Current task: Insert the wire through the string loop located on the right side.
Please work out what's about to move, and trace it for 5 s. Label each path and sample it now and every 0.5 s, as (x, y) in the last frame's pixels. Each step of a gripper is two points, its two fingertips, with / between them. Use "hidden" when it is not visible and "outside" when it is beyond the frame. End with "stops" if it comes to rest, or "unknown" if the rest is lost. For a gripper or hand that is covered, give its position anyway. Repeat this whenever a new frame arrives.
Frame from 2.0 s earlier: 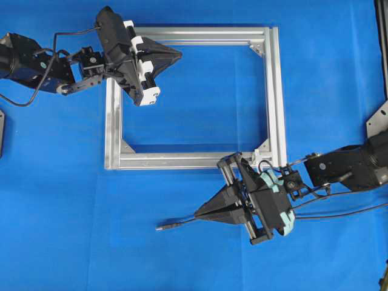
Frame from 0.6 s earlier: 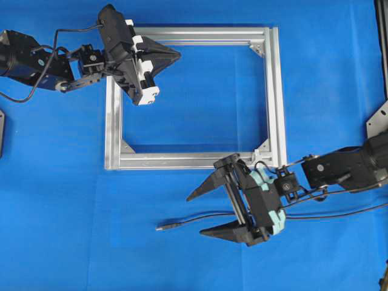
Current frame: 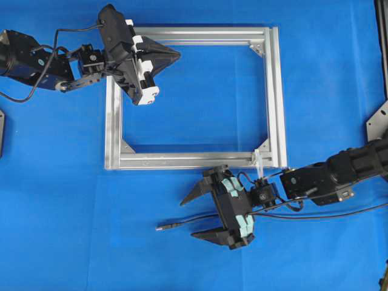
black wire with plug: (271, 216) (271, 216) (270, 212) (269, 212) (269, 212) (269, 212) (269, 212) (274, 209) (297, 193) (319, 178) (329, 174)
robot's right gripper: (192, 242)/(181, 202) (187, 228)/(184, 217) (186, 223)/(186, 222) (186, 223)/(186, 222) (188, 223)/(188, 222) (188, 223)/(188, 222) (188, 223)/(188, 221) (192, 221)/(192, 220) (235, 202)/(235, 201) (288, 184)/(287, 183) (310, 178)/(309, 177)

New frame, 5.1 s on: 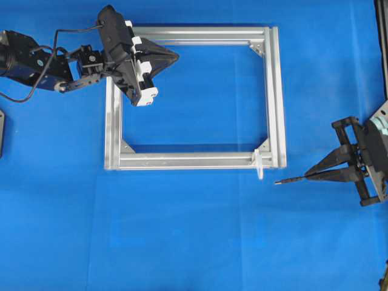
black wire with plug: (330, 174) (329, 159) (329, 157) (329, 157) (329, 157) (329, 157) (329, 157) (323, 159) (313, 163) (309, 164) (309, 164)
robot's left gripper: (174, 58)/(175, 60) (174, 58)/(175, 61) (174, 58)/(175, 61) (175, 58)/(176, 61) (175, 58)/(175, 60) (175, 58)/(176, 61) (176, 59)/(176, 61) (176, 59)/(176, 62) (176, 59)/(177, 62) (177, 62)/(178, 65) (187, 129)/(187, 132)
robot's right gripper: (310, 178)/(310, 177) (305, 163)/(305, 162) (305, 161)/(305, 160) (305, 161)/(304, 160) (305, 161)/(305, 160) (305, 161)/(305, 160) (305, 161)/(304, 160) (296, 162)/(296, 161) (268, 166)/(268, 165) (264, 166)/(264, 165) (264, 166)/(264, 165)

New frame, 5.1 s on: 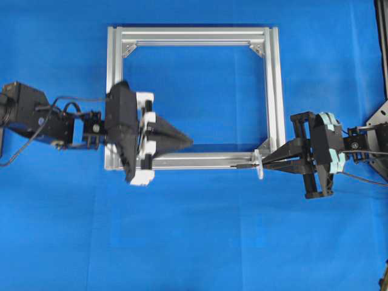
robot's left gripper: (186, 144)/(186, 147) (190, 161)/(190, 164) (237, 163)/(237, 166) (245, 165)/(246, 169) (246, 148)/(246, 188) (241, 153)/(242, 190) (241, 153)/(242, 190) (241, 152)/(242, 190) (244, 166)/(244, 172) stops
robot's right gripper: (264, 166)/(264, 165) (264, 166)/(264, 165) (263, 166)/(263, 165) (263, 166)/(263, 165) (263, 166)/(263, 165) (263, 166)/(263, 165) (263, 166)/(263, 165) (263, 166)/(263, 165) (263, 166)/(263, 165) (263, 166)/(263, 165) (265, 183)/(261, 150)

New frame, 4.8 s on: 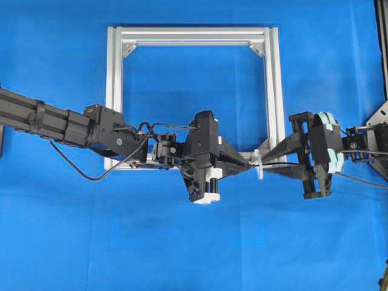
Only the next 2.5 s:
black wire with plug: (309, 166) (297, 169) (286, 172) (263, 171) (240, 168) (231, 166)
robot's left gripper: (244, 166)/(244, 172) (244, 166)/(244, 172) (218, 163)/(218, 169) (153, 161)/(152, 167) (104, 154)/(103, 160) (80, 153)/(78, 159)
robot's right gripper: (263, 172)/(262, 160) (266, 187)/(260, 147) stops

